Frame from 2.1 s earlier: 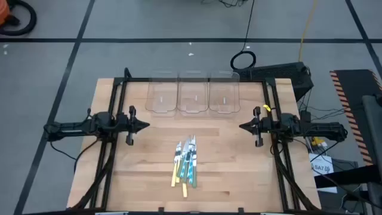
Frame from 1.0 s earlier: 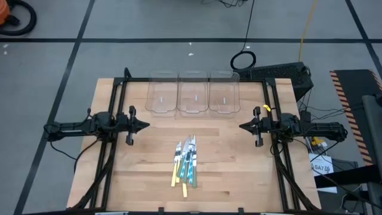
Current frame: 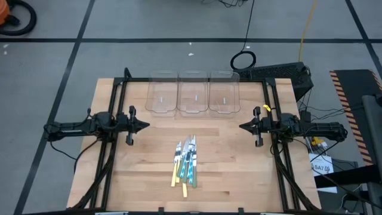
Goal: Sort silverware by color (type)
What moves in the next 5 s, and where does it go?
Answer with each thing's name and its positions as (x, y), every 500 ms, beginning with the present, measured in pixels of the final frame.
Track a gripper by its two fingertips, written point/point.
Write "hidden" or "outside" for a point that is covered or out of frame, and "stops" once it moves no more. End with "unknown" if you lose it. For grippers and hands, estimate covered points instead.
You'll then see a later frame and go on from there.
robot's left gripper: (150, 125)/(150, 125) (150, 125)/(150, 125) (150, 125)/(150, 125) (150, 125)/(150, 125) (150, 125)/(150, 125) (150, 125)/(150, 125) (151, 125)/(151, 125) (147, 120)/(147, 120) (158, 134)/(158, 135) (170, 159)/(170, 159) (172, 161)/(172, 161)
robot's right gripper: (238, 127)/(238, 127) (238, 127)/(238, 127) (239, 127)/(239, 127) (241, 122)/(241, 121) (238, 116)/(238, 116) (237, 108)/(237, 107) (228, 120)/(228, 120) (214, 139)/(214, 139) (205, 155)/(205, 155) (200, 162)/(200, 162) (191, 167)/(191, 165)

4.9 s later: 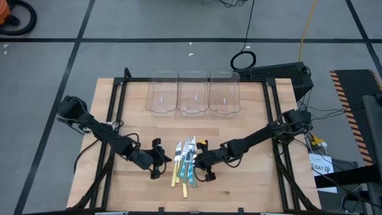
blue patterned-handle knife: (186, 157) (186, 157) (186, 157) (186, 157) (185, 157) (182, 154) (178, 150) (174, 148) stops
green-handled knife: (183, 158) (183, 158) (183, 158) (183, 158) (182, 158) (179, 154) (175, 150) (171, 147) stops
yellow-handled knife: (184, 176) (184, 176) (184, 176) (184, 176) (184, 176) (181, 176) (178, 177) stops

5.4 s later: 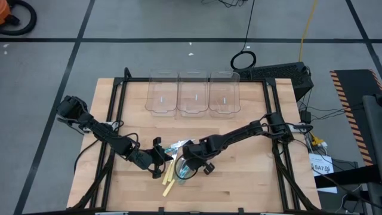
blue patterned-handle knife: (192, 159) (192, 158) (201, 162) (203, 161) (206, 159) stops
robot's left gripper: (173, 159)/(173, 160) (173, 159)/(173, 160) (175, 160)/(175, 160) (176, 163)/(176, 163) (181, 175)/(181, 175) (186, 165)/(188, 171) (189, 165)/(192, 171) (191, 161)/(194, 168) stops
robot's right gripper: (193, 163)/(192, 162) (193, 165)/(193, 164) (198, 169)/(197, 168) (198, 165)/(198, 164) (198, 160)/(198, 159) (203, 159)/(203, 158) stops

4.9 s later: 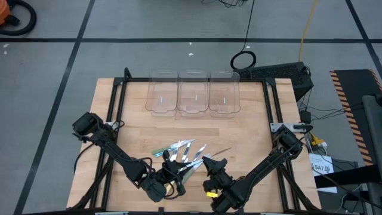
blue patterned-handle knife: (207, 158) (207, 158) (207, 158) (207, 159) (206, 161) (206, 164) (206, 166) (205, 169) (206, 166) (207, 161) (207, 158)
robot's left gripper: (192, 163)/(194, 166) (193, 163)/(194, 167) (193, 163)/(195, 166) (193, 164)/(194, 167) (194, 166)/(195, 168) (192, 170)/(193, 172) (194, 169)/(195, 172) (192, 175)/(193, 178) (192, 170)/(193, 173) (193, 166)/(194, 169) (194, 165)/(195, 167)
robot's right gripper: (203, 157)/(203, 156) (203, 157)/(203, 156) (203, 157)/(203, 156) (203, 157)/(203, 156) (202, 159)/(203, 156) (200, 165)/(202, 158) (204, 176)/(207, 166) (219, 197)/(223, 184) (229, 201)/(232, 188) (228, 198)/(230, 185) (228, 198)/(231, 185)

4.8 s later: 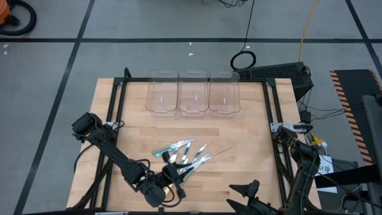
blue patterned-handle knife: (207, 158) (207, 158) (207, 156) (201, 147) (195, 138) (188, 128) (178, 116) (169, 105) (166, 103) (160, 97) (153, 91)
robot's left gripper: (193, 165)/(194, 167) (194, 166)/(195, 169) (193, 164)/(194, 167) (194, 156)/(196, 159) (193, 148)/(194, 150) (183, 126)/(184, 128) (169, 115)/(170, 117) (163, 112)/(165, 114) (160, 110)/(162, 112) (159, 105)/(160, 107) (146, 88)/(148, 89)
robot's right gripper: (228, 198)/(230, 185) (229, 196)/(230, 188) (230, 189)/(231, 188) (230, 188)/(230, 188) (233, 166)/(233, 166) (234, 152)/(234, 152) (227, 146)/(227, 146) stops

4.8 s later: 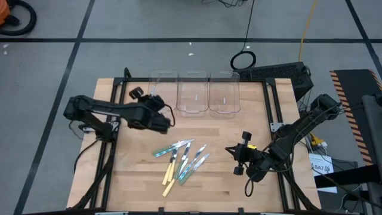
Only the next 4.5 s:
blue patterned-handle knife: (153, 90) (153, 92) (152, 94) (153, 97) (157, 97) (160, 98) stops
robot's left gripper: (151, 94)/(152, 96) (147, 88)/(148, 90) (150, 90)/(151, 92) (154, 96)/(156, 98) (156, 95)/(157, 97) (158, 96)/(159, 98) (158, 96)/(161, 101) (159, 99)/(163, 104) (164, 125)/(166, 133) (156, 148)/(157, 156)

